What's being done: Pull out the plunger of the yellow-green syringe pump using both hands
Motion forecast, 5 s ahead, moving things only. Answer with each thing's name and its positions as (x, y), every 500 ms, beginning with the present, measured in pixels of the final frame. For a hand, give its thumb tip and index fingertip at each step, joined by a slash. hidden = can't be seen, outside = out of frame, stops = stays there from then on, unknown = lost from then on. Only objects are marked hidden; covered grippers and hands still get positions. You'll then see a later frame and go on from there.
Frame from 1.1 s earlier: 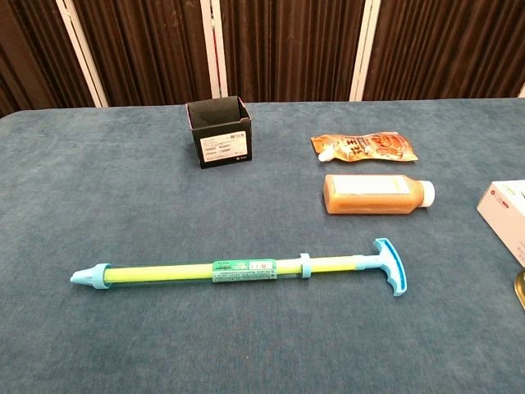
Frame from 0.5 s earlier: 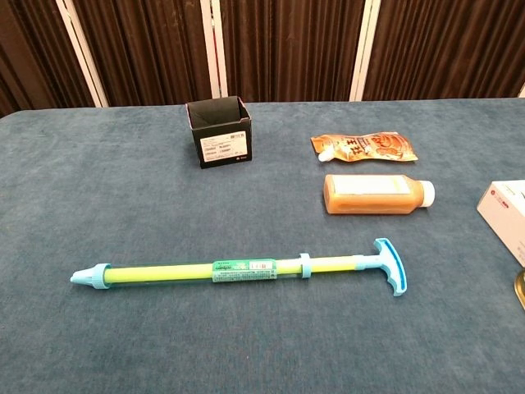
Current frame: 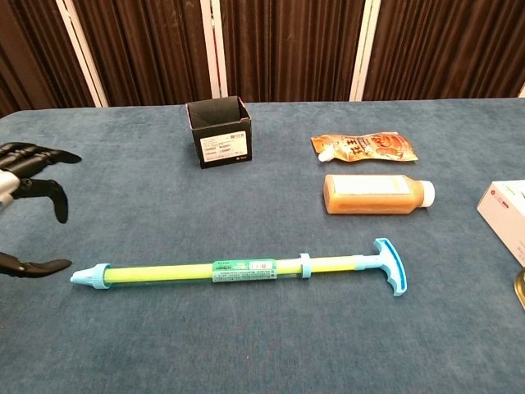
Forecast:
yellow-green syringe pump: (244, 270) (245, 266) (247, 259) (256, 254) (271, 247) (300, 240) (325, 248) (337, 247) (341, 245) (326, 225) (328, 204)
left robot hand: (71, 263)/(62, 222) (112, 278)/(104, 244) (145, 287)/(134, 263) (160, 287)/(144, 263) (172, 275)/(154, 248) (173, 270)/(152, 238) (188, 275)/(169, 239) (193, 271)/(175, 231) (190, 263)/(174, 222) (151, 245)/(135, 203) (90, 223)/(76, 180)
right robot hand: outside outside outside outside outside (523, 275)/(514, 195) (523, 271)/(498, 194) (523, 271)/(494, 200) (523, 271)/(491, 178) (523, 250)/(518, 179) outside

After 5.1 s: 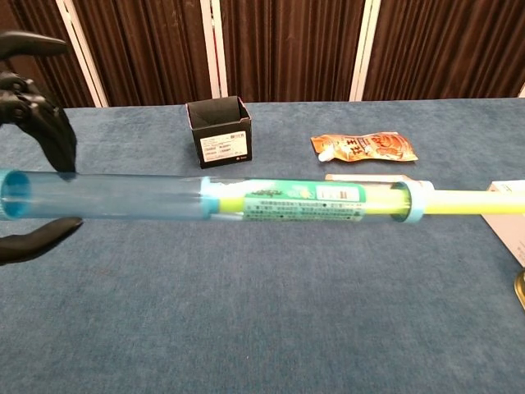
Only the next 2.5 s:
yellow-green syringe pump: (328, 201) (330, 170) (345, 154) (353, 190) (344, 254) (331, 263)
left robot hand: (82, 220)/(68, 176) (23, 213)/(17, 167) outside outside (45, 250)/(72, 184) (9, 225)/(30, 135)

